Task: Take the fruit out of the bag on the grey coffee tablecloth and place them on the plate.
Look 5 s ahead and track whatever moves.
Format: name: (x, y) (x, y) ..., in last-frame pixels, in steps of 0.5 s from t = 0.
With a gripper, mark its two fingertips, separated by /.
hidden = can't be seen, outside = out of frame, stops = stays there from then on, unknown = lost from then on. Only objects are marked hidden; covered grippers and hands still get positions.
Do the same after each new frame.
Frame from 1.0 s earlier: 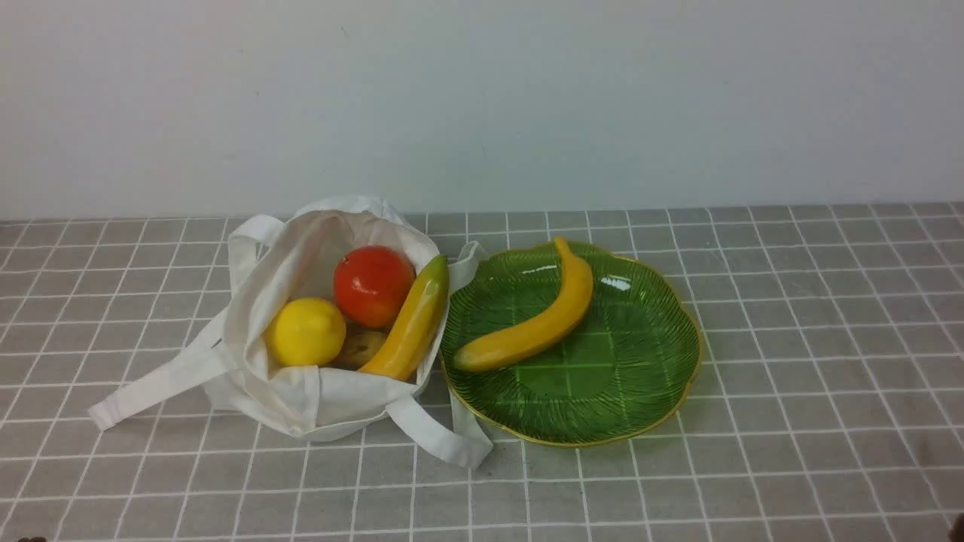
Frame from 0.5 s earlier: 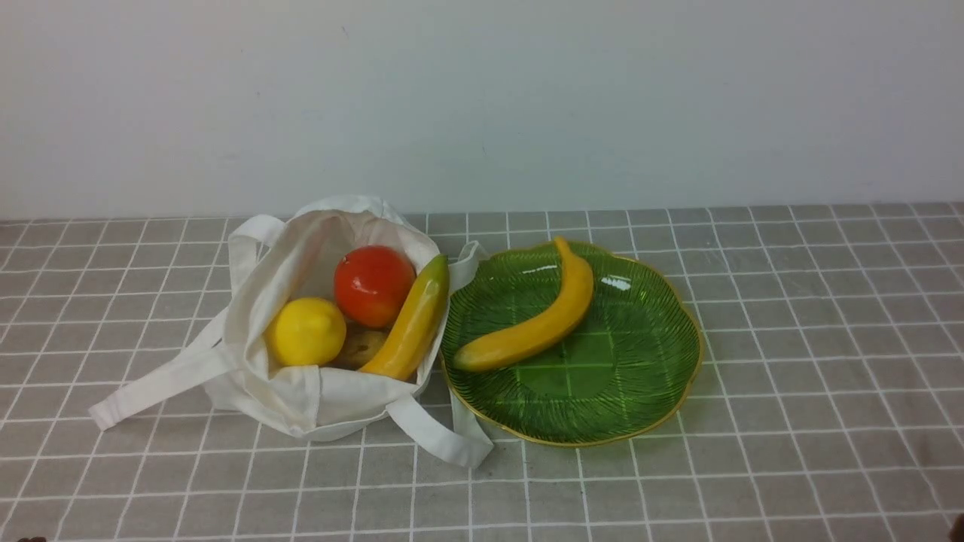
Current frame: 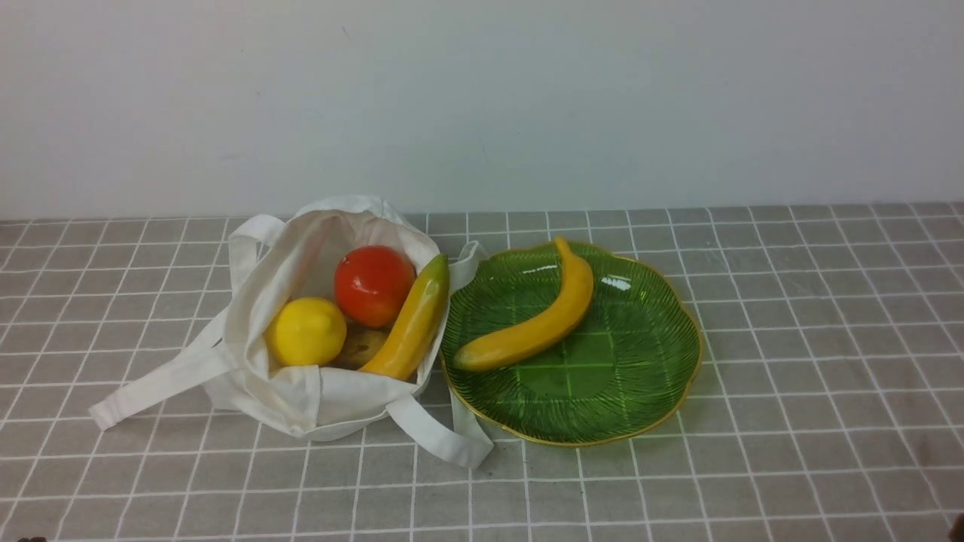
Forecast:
yellow banana with green tip: (410, 328) (410, 328) (410, 328) (410, 328) (410, 328) (410, 328) (403, 329) (397, 329) (390, 330) (363, 291) (480, 214)
white cloth bag: (324, 330) (324, 330) (324, 330) (324, 330) (324, 330) (324, 330) (322, 332) (321, 335) (319, 337) (313, 357) (313, 357)
red tomato: (374, 286) (374, 286) (374, 286) (374, 286) (374, 286) (377, 286) (373, 290) (370, 293) (366, 297) (369, 327) (369, 327)
brown potato: (354, 349) (354, 349) (354, 349) (354, 349) (354, 349) (354, 349) hidden hidden hidden (331, 393) (331, 393)
robot's left gripper: outside outside outside (72, 493)/(72, 493) (141, 393)/(141, 393) (369, 357)/(369, 357) (400, 307)/(429, 316) (407, 310)/(449, 322) (402, 306)/(432, 315) (390, 234)/(423, 244) (481, 140)/(518, 133)

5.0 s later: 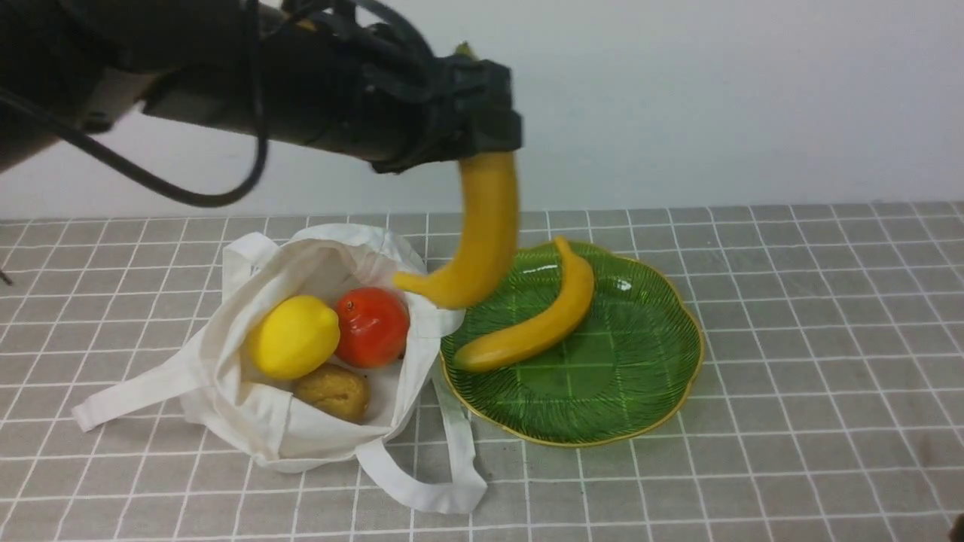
yellow banana with green tip: (480, 214) (610, 271) (625, 332) (628, 345) stops
robot's left gripper: (481, 140)/(518, 133) (606, 214)/(639, 201) (565, 204)/(632, 194) (390, 265)/(391, 265) (301, 410)/(301, 410) (240, 425)/(240, 425) (202, 433)/(202, 433) (58, 536)/(58, 536) outside stops

